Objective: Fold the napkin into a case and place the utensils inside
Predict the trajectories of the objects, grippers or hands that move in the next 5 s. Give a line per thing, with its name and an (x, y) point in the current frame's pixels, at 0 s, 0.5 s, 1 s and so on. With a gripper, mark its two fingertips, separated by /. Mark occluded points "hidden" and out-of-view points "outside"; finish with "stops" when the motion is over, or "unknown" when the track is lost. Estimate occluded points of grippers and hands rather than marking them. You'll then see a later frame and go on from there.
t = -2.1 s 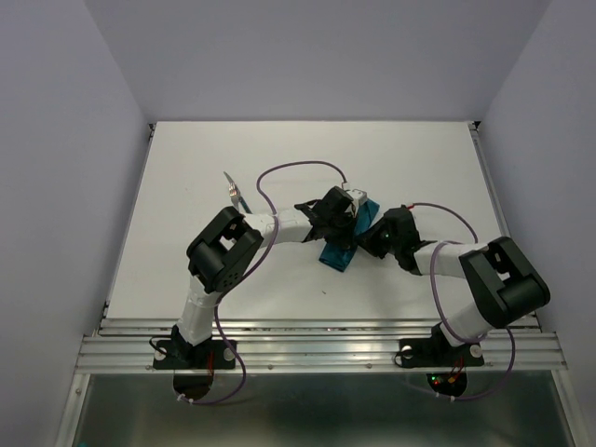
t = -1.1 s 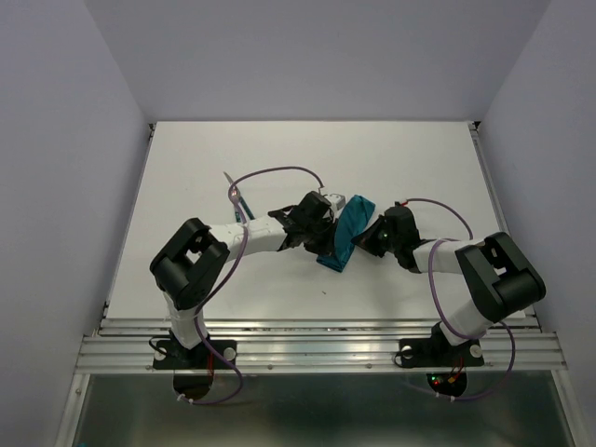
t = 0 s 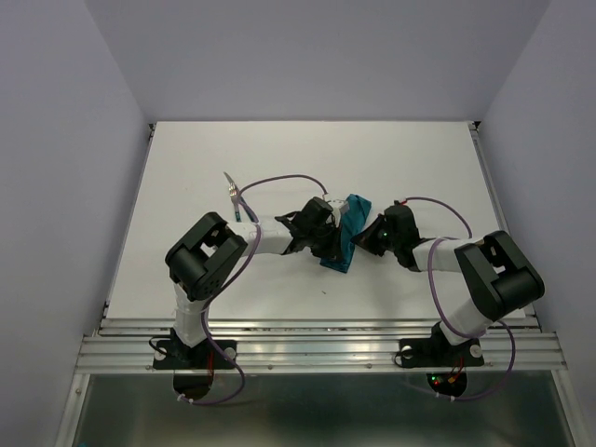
robot's left gripper: (342, 259)/(342, 259) (342, 230)/(342, 230) (346, 224)/(346, 224) (346, 227)/(346, 227) (349, 222)/(349, 222) (342, 206)/(342, 206) (344, 204)/(344, 204) (345, 208)/(345, 208) (343, 201)/(343, 201) (340, 189)/(340, 189) (326, 204)/(340, 205)
robot's right gripper: (353, 239)/(353, 239) (350, 240)/(350, 240) (348, 242)/(348, 242) (348, 243)/(348, 243) (346, 244)/(346, 244) (346, 244)/(346, 244) (347, 245)/(347, 245) (347, 245)/(347, 245) (347, 245)/(347, 245) (345, 237)/(349, 240) (373, 213)/(387, 225)

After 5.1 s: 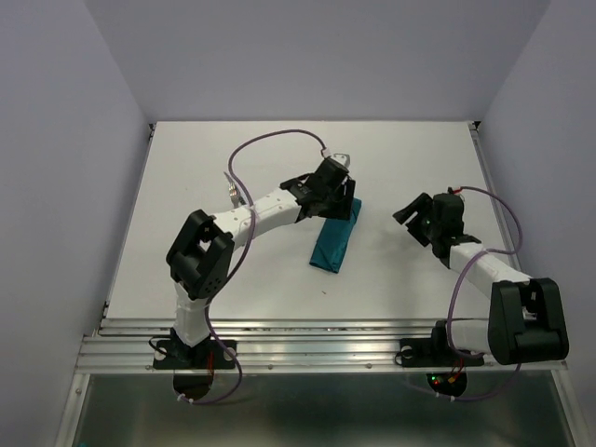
teal cloth napkin: (335, 235) (335, 235) (339, 235) (345, 237) (352, 238) (360, 240) (369, 242) (365, 243) (357, 240) (355, 237) (355, 234)
robot's left gripper: (329, 211)/(350, 214) (339, 228)/(361, 235) (339, 234)/(354, 239) (346, 236)/(346, 236) (356, 241)/(356, 241) (370, 233)/(370, 233) (374, 235)/(374, 235) (366, 236)/(366, 236) (353, 234)/(357, 233) (333, 227)/(346, 226) (331, 222)/(337, 222)
robot's right gripper: (392, 215)/(406, 228) (395, 223)/(409, 236) (394, 223)/(409, 236) (394, 224)/(408, 237) (394, 224)/(409, 237) (409, 213)/(424, 227) (416, 212)/(431, 226) (413, 214)/(428, 228) (396, 226)/(398, 227) (382, 218)/(382, 218) (370, 208)/(370, 208)

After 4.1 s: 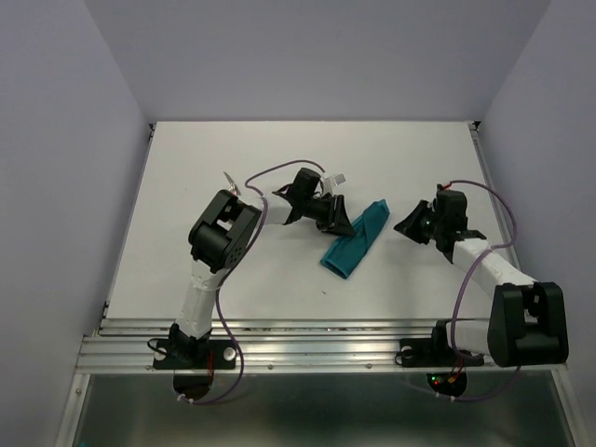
teal cloth napkin: (356, 239) (355, 236) (355, 233) (355, 230) (354, 223) (354, 217) stops
teal-handled knife: (240, 199) (240, 199) (240, 199) (240, 199) (240, 199) (240, 199) (240, 199) (240, 199) (239, 197) (249, 200) (277, 217)
robot's left gripper: (349, 235)/(355, 234) (327, 224)/(341, 224) (332, 232)/(338, 233) (330, 249)/(331, 249) (327, 247)/(327, 247) (330, 238)/(334, 238) (299, 202)/(315, 202) (238, 207)/(253, 203) (248, 210)/(248, 210) (240, 191)/(240, 191) (276, 226)/(281, 226)
robot's right gripper: (394, 227)/(394, 227) (377, 218)/(377, 218) (369, 206)/(369, 206) (369, 204)/(369, 204) (368, 200)/(368, 200) (371, 191)/(371, 191) (362, 168)/(381, 178) (367, 191)/(388, 201) (369, 195)/(389, 205) stops

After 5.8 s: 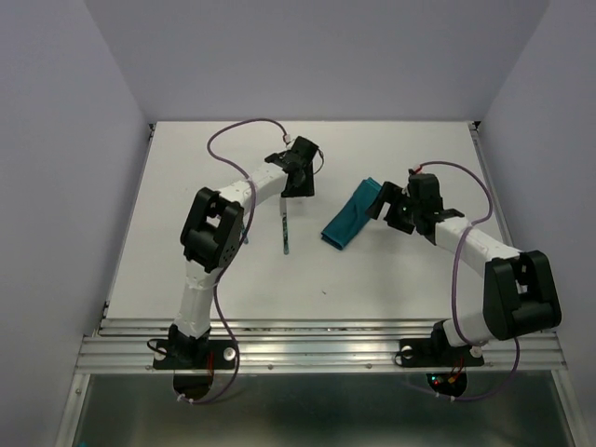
teal-handled knife: (284, 222) (278, 223) (278, 223) (277, 223) (281, 220) (287, 220) (295, 234) (314, 228) (327, 227) (326, 236) (329, 237)
robot's left gripper: (293, 195)/(307, 195) (262, 213)/(274, 210) (273, 222)/(299, 227) (270, 217)/(294, 226) (279, 214)/(285, 216) (292, 209)/(295, 210) (300, 226)/(303, 227) (312, 221)/(314, 222) (333, 220)/(336, 221) (330, 230)/(333, 231) (332, 232)/(334, 233)
robot's right gripper: (364, 213)/(386, 222) (363, 212)/(385, 221) (363, 212)/(384, 221) (363, 212)/(385, 221) (363, 212)/(385, 222) (364, 212)/(385, 222) (372, 198)/(383, 203) (380, 177)/(388, 181) (371, 183)/(378, 187) (368, 186)/(375, 189) (367, 188)/(374, 192)

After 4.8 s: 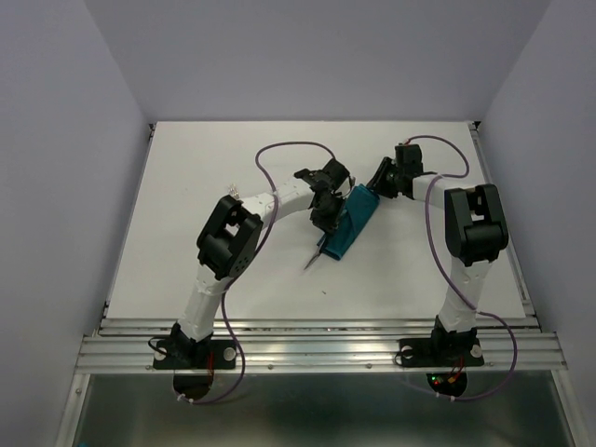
teal cloth napkin: (349, 223) (347, 226) (345, 229) (342, 229) (338, 228) (336, 228) stops
teal-handled knife: (327, 237) (332, 236) (335, 232) (336, 229) (332, 227) (329, 227) (327, 226) stops
robot's left gripper: (331, 233)/(333, 234) (337, 229)/(339, 230) (341, 225)/(344, 226) (341, 223)/(343, 224) (337, 221)/(340, 223) (334, 220)/(336, 222) (332, 219)/(334, 220) (333, 217)/(336, 218) (333, 216)/(336, 218) (330, 217)/(337, 221) (313, 202)/(328, 211)
robot's right gripper: (368, 187)/(374, 191) (366, 191)/(372, 195) (364, 195)/(371, 198) (362, 196)/(369, 199) (361, 197)/(367, 200) (359, 198)/(366, 201) (359, 198)/(366, 201) (359, 198)/(366, 201) (359, 198)/(366, 201) (359, 198)/(366, 201) (364, 201)/(377, 206)

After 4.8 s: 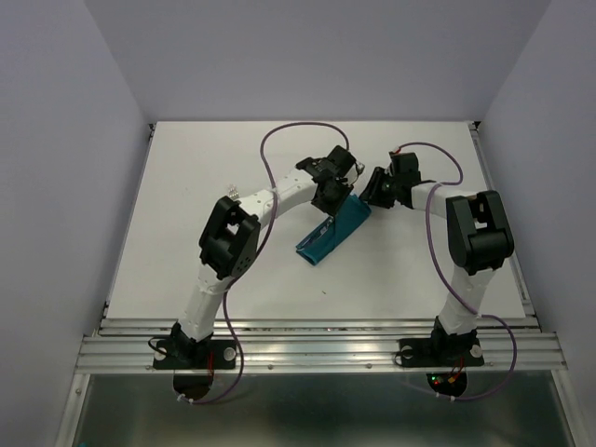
teal-handled fork: (240, 215) (240, 215) (240, 215) (255, 207) (260, 203) (260, 202) (260, 202) (262, 195) (262, 197) (266, 202) (287, 218)
robot's left gripper: (326, 212)/(334, 216) (261, 197)/(280, 199) (228, 225)/(242, 220) (255, 218)/(267, 214) (265, 170)/(287, 167) (256, 196)/(278, 205) (255, 197)/(275, 208) (258, 191)/(272, 198) (257, 189)/(259, 189) (268, 194)/(270, 194) (289, 213)/(291, 213)
robot's right gripper: (359, 199)/(367, 202) (370, 196)/(390, 203) (371, 201)/(392, 210) (369, 202)/(391, 210) (372, 205)/(395, 213) (372, 200)/(395, 209) (371, 202)/(393, 212) (371, 203)/(393, 212) (370, 202)/(392, 212) (364, 200)/(385, 209) (356, 203)/(363, 205)

